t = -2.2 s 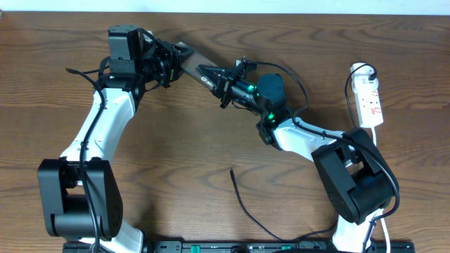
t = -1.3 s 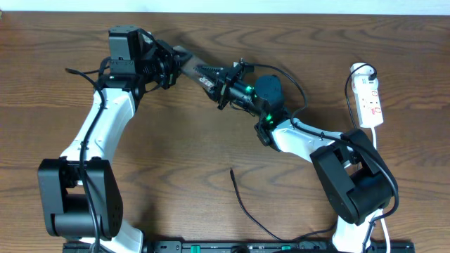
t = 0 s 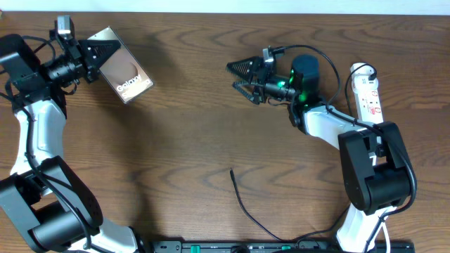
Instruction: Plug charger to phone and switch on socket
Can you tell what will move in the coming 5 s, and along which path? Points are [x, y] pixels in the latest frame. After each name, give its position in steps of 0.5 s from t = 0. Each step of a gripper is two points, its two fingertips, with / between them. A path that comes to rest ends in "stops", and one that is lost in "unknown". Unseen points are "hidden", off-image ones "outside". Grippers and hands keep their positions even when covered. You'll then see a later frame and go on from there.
robot's right gripper: [228, 68]/[234, 85] [216, 94]/[239, 100] [215, 141]/[246, 133] [218, 161]/[250, 153] [219, 176]/[251, 169] [216, 181]/[247, 175] [218, 182]/[245, 179] [222, 181]/[245, 179] [225, 179]/[244, 179] [225, 180]/[243, 179] [228, 181]/[237, 181]

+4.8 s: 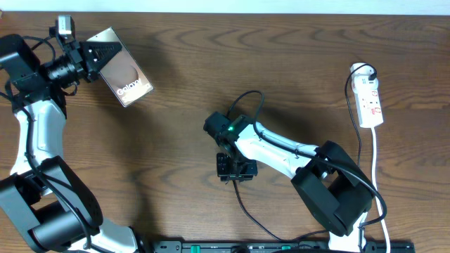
Galaxy smartphone: [120, 67] [120, 67] [120, 67] [120, 67] [120, 67] [120, 67] [120, 67] [125, 67] [143, 67] [151, 68] [161, 69]
black charger cable: [315, 233] [315, 233] [315, 233] [315, 233] [315, 232] [309, 223] [304, 209] [298, 191] [296, 184] stops
robot's left gripper: [121, 47]/[121, 46] [121, 47]/[121, 46] [121, 47]/[121, 46] [121, 47]/[121, 46] [121, 47]/[121, 46] [121, 47]/[121, 46] [121, 47]/[121, 46] [122, 47]/[122, 46] [148, 48]/[148, 47] [158, 49]/[158, 49] [169, 50]/[169, 50]
robot's right gripper: [227, 181]/[239, 180] [229, 181]/[236, 181] [229, 182]/[234, 181] [231, 182]/[233, 182] [231, 182]/[231, 182] [208, 171]/[208, 171] [192, 160]/[192, 160] [178, 141]/[178, 141] [180, 129]/[180, 129] [183, 124]/[183, 124] [183, 124]/[183, 124]

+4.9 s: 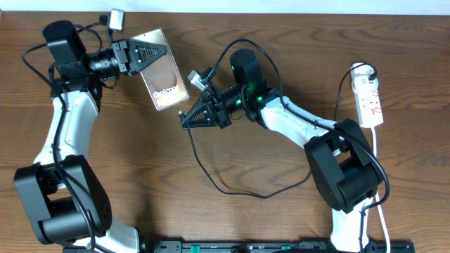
robot's right gripper: [183, 124]/[183, 124] [183, 124]/[183, 124] [183, 121]/[183, 121] [183, 121]/[183, 121] [182, 120]/[182, 120] [184, 118]/[184, 118] [184, 118]/[184, 118] [182, 119]/[182, 119] [180, 115]/[180, 115] stops

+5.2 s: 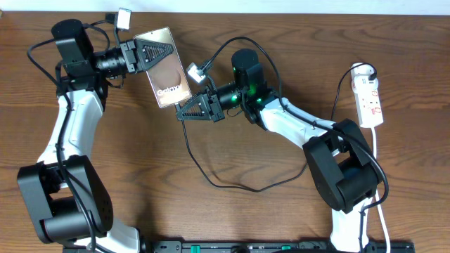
Galaxy smartphone: [163, 67] [163, 67] [167, 72] [159, 76] [135, 83] [127, 111] [132, 134] [138, 145] [140, 145] [145, 144] [146, 146]
black charger cable: [295, 177] [295, 177] [295, 177] [291, 175] [283, 172] [283, 179] [284, 188] [285, 195] [285, 197] [285, 198] [286, 201]
robot's left gripper: [173, 49]/[173, 49] [173, 49]/[173, 49] [178, 55]/[178, 55] [168, 54]/[168, 54] [130, 58]/[130, 57] [124, 100]/[124, 99] [126, 124]/[127, 123] [132, 136]/[133, 135] [131, 137]/[133, 133] [130, 139]/[135, 132] [131, 142]/[137, 135]
robot's right gripper: [178, 114]/[178, 114] [178, 113]/[178, 113] [179, 105]/[180, 99] [179, 106]/[181, 94] [189, 97]/[193, 88] stops

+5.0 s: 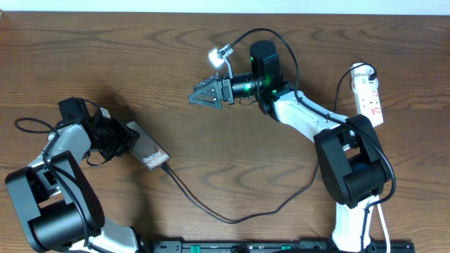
robot's left gripper: [132, 142]/[137, 135] [132, 144]/[139, 136] [132, 144]/[138, 135] [110, 128]/[127, 112] [111, 121]/[132, 105] [114, 120]/[137, 106] [114, 119]/[137, 105] [114, 119]/[137, 105] [115, 121]/[138, 107] stops
robot's right gripper: [190, 97]/[195, 90] [190, 98]/[195, 90] [190, 98]/[195, 91] [191, 98]/[199, 96] [222, 102]/[250, 107] [335, 40]/[371, 51] [391, 58]/[406, 71] [375, 77]/[394, 87] [366, 83]/[389, 90] [363, 84]/[385, 92] [361, 81]/[382, 88]

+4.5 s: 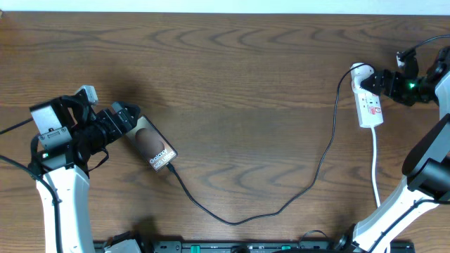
robot's right gripper: [363, 84]/[385, 92] [361, 81]/[382, 88] [358, 85]/[378, 93] [354, 83]/[375, 90] [353, 81]/[373, 90] [353, 81]/[373, 90] [352, 82]/[373, 90] [353, 82]/[374, 90] [354, 84]/[376, 94] [352, 83]/[372, 94] [351, 83]/[372, 94]

